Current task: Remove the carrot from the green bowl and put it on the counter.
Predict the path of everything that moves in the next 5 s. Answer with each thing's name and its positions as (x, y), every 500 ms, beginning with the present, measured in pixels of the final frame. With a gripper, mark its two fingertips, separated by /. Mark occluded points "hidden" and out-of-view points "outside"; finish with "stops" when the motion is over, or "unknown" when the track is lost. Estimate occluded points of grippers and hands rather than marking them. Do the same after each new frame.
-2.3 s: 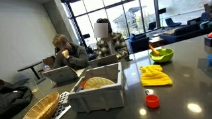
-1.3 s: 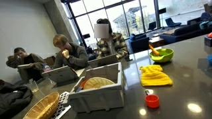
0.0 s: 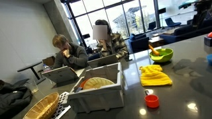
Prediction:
gripper: (195, 31)/(200, 26) (211, 24)/outside (187, 32)/(197, 32) (157, 39)/(165, 40) (142, 46)/(149, 44) (143, 40)/(151, 37) (149, 40)/(156, 35) (151, 45)/(158, 40) (155, 49)/(162, 44) (156, 52)/(162, 47) (157, 53)/(163, 49)

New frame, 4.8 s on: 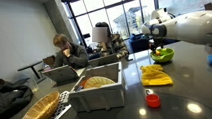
orange carrot: (156, 52) (156, 52) (156, 52) (156, 52) (157, 52) (157, 52) (157, 52) (157, 52) (155, 49) (157, 39) hidden
gripper: (155, 53)/(162, 49) (158, 53)/(165, 48) (154, 54)/(160, 50) (151, 55)/(157, 51) (150, 55)/(156, 51) (149, 53)/(155, 49) (151, 52)/(155, 50) (152, 52)/(154, 50) (151, 48)/(153, 47) (149, 38)/(151, 37) (165, 21)/(168, 20)

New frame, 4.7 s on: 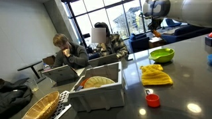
orange carrot: (157, 34) hidden hidden (207, 29) (199, 37) (196, 47) (193, 50) (190, 51) (186, 53) (184, 55) (184, 55)
gripper: (152, 32)/(155, 31) (172, 18)/(175, 16) (198, 19)/(203, 17) (206, 25)/(211, 23) (189, 35)/(193, 34) (188, 45)/(192, 45) (186, 47)/(190, 46) (182, 45)/(186, 44) (180, 45)/(188, 42) (172, 44)/(182, 40) (151, 31)/(160, 29)

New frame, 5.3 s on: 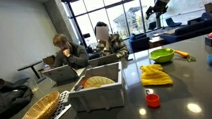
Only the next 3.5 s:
gripper: (147, 20)/(156, 19) (145, 13)/(154, 14) (143, 21)/(153, 19) (148, 20)/(157, 20) (164, 3)/(174, 7) (171, 5)/(180, 11) (173, 6)/(179, 15) (173, 6)/(177, 16)

